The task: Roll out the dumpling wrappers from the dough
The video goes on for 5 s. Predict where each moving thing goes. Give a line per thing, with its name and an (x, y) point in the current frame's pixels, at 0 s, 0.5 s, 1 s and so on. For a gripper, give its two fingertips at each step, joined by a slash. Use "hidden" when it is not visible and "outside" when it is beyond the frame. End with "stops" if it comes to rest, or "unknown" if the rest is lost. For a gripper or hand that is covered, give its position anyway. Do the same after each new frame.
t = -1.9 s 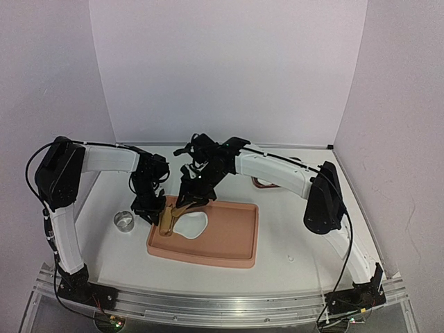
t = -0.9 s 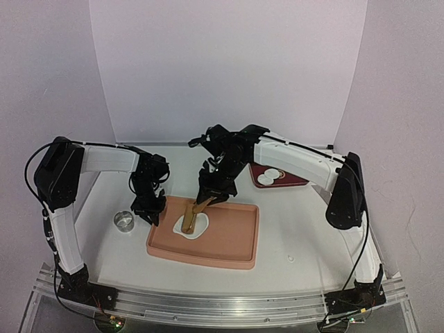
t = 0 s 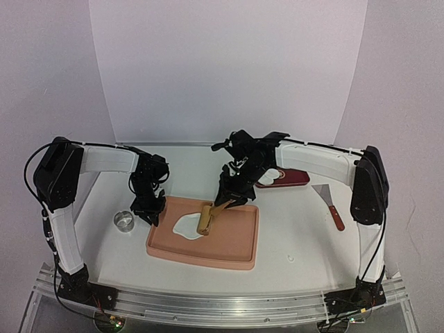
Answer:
wooden dough roller: (215, 214) (243, 190) (287, 185) (287, 193) (288, 203) (291, 214) stops
left gripper: (151, 225)/(157, 225) (151, 225)/(157, 225) (140, 220)/(155, 219) (126, 210)/(149, 208) (113, 202)/(144, 199) (110, 204)/(140, 199) (100, 203)/(130, 196) (84, 215)/(108, 204) (98, 221)/(111, 212) (109, 225)/(116, 218) (117, 225)/(119, 223)
right gripper: (216, 205)/(224, 207) (244, 181)/(253, 184) (289, 176)/(296, 182) (290, 187)/(297, 193) (292, 199)/(299, 207) (298, 216)/(315, 230) (307, 205)/(330, 222) (305, 192)/(330, 208) (304, 183)/(325, 202) (301, 180)/(321, 201) (299, 176)/(320, 197)

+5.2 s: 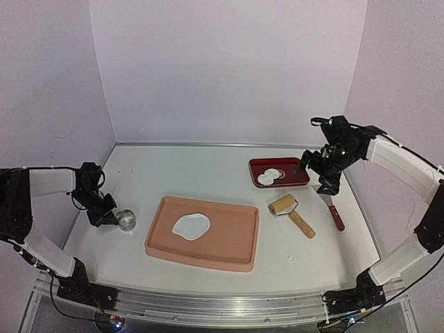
metal ring cutter: (126, 221) (145, 196) (168, 190) (187, 201) (192, 210) (189, 221) (190, 223) stops
left gripper: (117, 225)/(119, 223) (135, 200)/(137, 198) (158, 193)/(160, 191) (177, 202)/(179, 200) (181, 210)/(183, 208) (179, 220)/(181, 219) (180, 222)/(182, 221) (175, 216)/(180, 215) (177, 213)/(182, 212) (183, 216)/(185, 215) (183, 222)/(185, 221)
right gripper: (296, 172)/(318, 192) (231, 180)/(254, 190) (195, 188)/(218, 194) (203, 199)/(223, 205) (225, 207)/(245, 212) (227, 205)/(246, 212) (227, 207)/(247, 213) (211, 206)/(225, 210) (196, 211)/(203, 214) (190, 218)/(193, 219) (194, 220)/(196, 221)

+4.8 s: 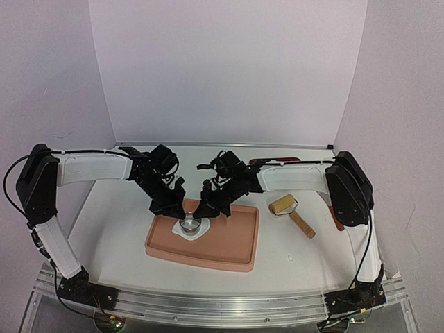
metal ring cutter: (190, 223) (195, 224) (200, 223) stops
pink tray: (204, 234) (208, 234) (212, 232) stops
flat white dough: (191, 226) (196, 227) (201, 225) stops
left gripper: (183, 219)/(185, 218) (184, 225)/(186, 224) (189, 224)/(191, 222) (187, 221)/(190, 219) (179, 210)/(186, 209) (181, 211)/(187, 210) (182, 212)/(188, 211) (184, 213)/(190, 212) (187, 215)/(191, 214) (188, 218)/(191, 216) (189, 220)/(191, 218)
right gripper: (193, 216)/(195, 218) (196, 223)/(198, 225) (197, 224)/(199, 225) (196, 221)/(199, 223) (191, 205)/(200, 210) (196, 209)/(203, 213) (202, 213)/(206, 216) (207, 216)/(209, 218) stops

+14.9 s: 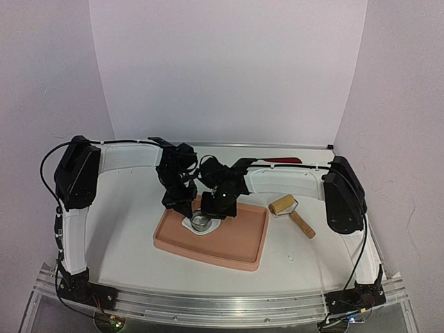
metal ring cutter: (201, 220) (200, 218) (197, 210) (171, 195) (140, 213) (131, 225) stops
left gripper: (191, 219)/(193, 217) (189, 216)/(191, 215) (187, 208)/(189, 207) (160, 196)/(162, 194) (128, 213)/(131, 211) (119, 226)/(123, 223) (113, 229)/(127, 222) (106, 217)/(127, 207) stops
right gripper: (206, 217)/(208, 219) (205, 214)/(208, 216) (200, 209)/(207, 212) (209, 187)/(218, 190) (218, 195)/(230, 198) (219, 205)/(232, 208) (218, 212)/(231, 216) (215, 216)/(227, 219) (213, 217)/(222, 219) (215, 218)/(219, 219) (216, 218)/(218, 219)

